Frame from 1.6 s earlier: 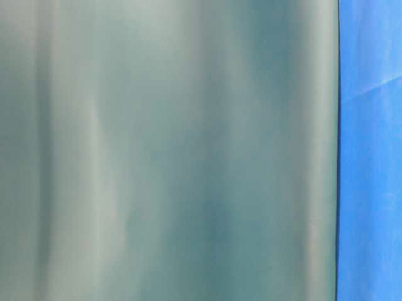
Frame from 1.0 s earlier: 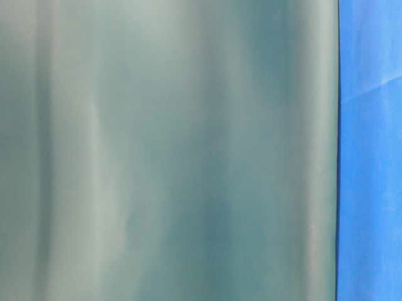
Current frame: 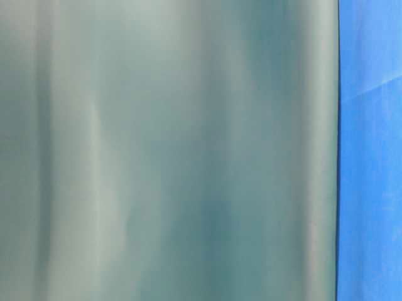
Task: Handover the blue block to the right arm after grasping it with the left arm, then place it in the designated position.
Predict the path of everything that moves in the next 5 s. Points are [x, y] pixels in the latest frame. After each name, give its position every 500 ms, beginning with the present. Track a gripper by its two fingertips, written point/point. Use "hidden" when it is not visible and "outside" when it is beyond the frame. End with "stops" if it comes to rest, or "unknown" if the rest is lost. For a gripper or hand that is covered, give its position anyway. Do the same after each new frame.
robot's left gripper: outside [123, 240]/[95, 264] [117, 170]/[88, 174] [162, 173]/[138, 175] [209, 179]/[195, 181] [214, 178]/[205, 182] [214, 178]/[206, 182] [215, 178]/[207, 182] [215, 178]/[207, 182] [316, 181]/[342, 185] outside

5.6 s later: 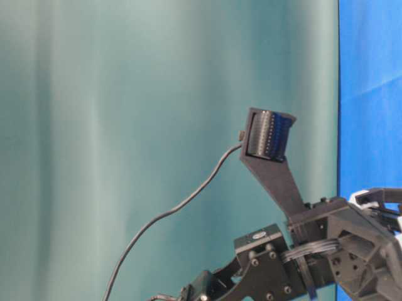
blue block: hidden hidden [397, 209] [329, 207] [210, 203] [192, 206] [191, 206] [183, 196] [129, 188] [81, 190] [70, 192]
robot's left gripper: outside outside outside [316, 197]/[331, 207] [210, 189]/[207, 197] [200, 191]/[194, 200] [199, 191]/[194, 200] [194, 186]/[187, 194] [139, 167]/[122, 174] [72, 179]/[48, 188] [72, 179]/[48, 188]

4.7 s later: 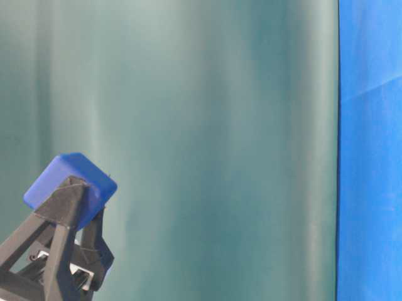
robot's right gripper: outside outside outside outside outside outside outside outside [51, 86]/outside [53, 189]/outside [57, 199]/outside

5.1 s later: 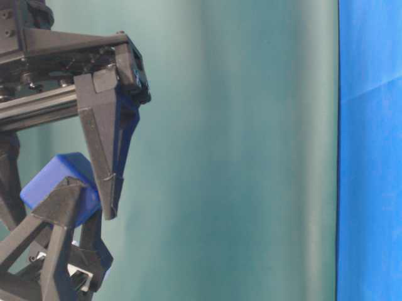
blue block: [65, 192] [64, 192] [64, 193] [60, 168] [48, 93] [49, 55] [60, 51] [65, 48] [65, 48] [67, 46] [87, 38]
robot's left gripper: [70, 180]/[44, 189] [69, 181]/[43, 190] [75, 180]/[30, 193] [75, 180]/[14, 198] [70, 198]/[6, 224] [70, 201]/[6, 228] stops
robot's right gripper: [56, 199]/outside [52, 201]/[0, 209] [54, 201]/[3, 209] [50, 193]/outside [31, 81]/outside [41, 56]/outside [13, 52]/[19, 73] [12, 54]/[40, 71] [8, 55]/[37, 72] [14, 55]/[41, 71] [24, 53]/[50, 69]

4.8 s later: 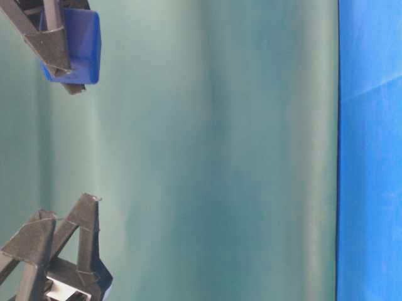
blue block: [70, 46] [118, 24] [162, 5] [161, 4] [202, 13] [306, 85] [375, 151] hidden hidden hidden hidden
robot's right gripper: [16, 56]/[43, 71] [86, 36]/[107, 49] [122, 14]/[139, 27] [122, 15]/[139, 27] [158, 36]/[170, 47] [267, 145]/[268, 146] [377, 230]/[366, 220] outside outside outside outside/[389, 257]

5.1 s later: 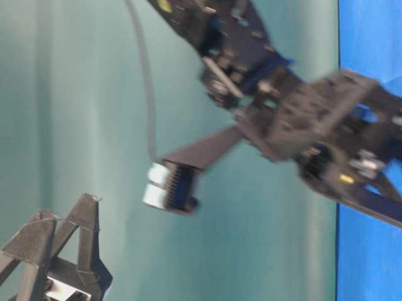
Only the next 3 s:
robot's right gripper: [367, 264]/[351, 237] [209, 161]/[224, 154] [89, 59]/[125, 71] [68, 49]/[107, 66] outside/[49, 62] stops

